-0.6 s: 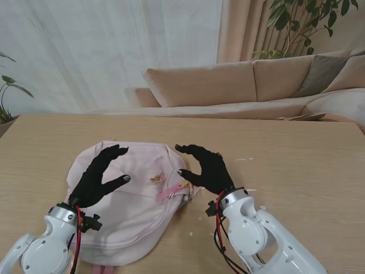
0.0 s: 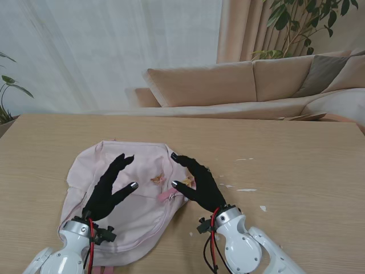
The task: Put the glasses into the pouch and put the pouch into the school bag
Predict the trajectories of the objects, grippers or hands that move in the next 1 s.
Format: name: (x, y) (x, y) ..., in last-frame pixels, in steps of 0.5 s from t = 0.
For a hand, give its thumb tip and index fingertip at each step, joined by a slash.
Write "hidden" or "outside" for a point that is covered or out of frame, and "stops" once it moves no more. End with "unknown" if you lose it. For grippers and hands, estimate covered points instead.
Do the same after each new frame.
left robot hand: (136, 185)/(133, 158) (147, 190)/(146, 163) (149, 191)/(149, 163)

